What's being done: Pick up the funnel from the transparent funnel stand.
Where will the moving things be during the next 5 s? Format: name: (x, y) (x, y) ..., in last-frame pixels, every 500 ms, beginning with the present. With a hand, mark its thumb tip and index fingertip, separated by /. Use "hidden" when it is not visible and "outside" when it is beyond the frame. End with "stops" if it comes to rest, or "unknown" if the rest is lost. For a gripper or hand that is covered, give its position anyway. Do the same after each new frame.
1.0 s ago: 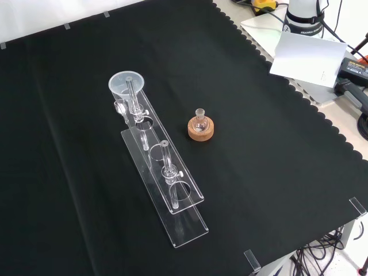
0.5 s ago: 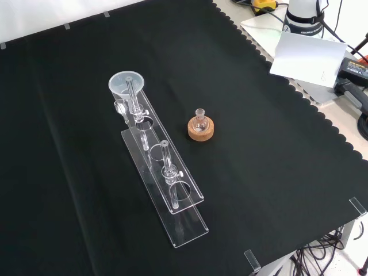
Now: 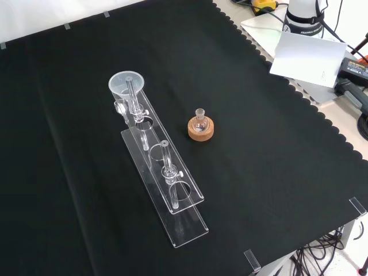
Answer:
white robot hand: outside outside outside (147, 23)/(106, 13) (144, 55)/(97, 43) (151, 70)/(97, 59) (158, 80)/(98, 74) (156, 83)/(96, 79) (154, 87)/(95, 84) (155, 91)/(96, 89) (150, 88)/(93, 86)

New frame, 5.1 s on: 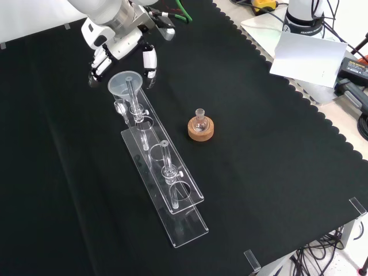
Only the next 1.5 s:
translucent plastic funnel: (126, 87) (126, 87) (130, 81) (135, 73)
white robot hand: (149, 87)/(93, 85) (150, 93)/(95, 91) (153, 90)/(102, 85) (156, 84)/(109, 76)

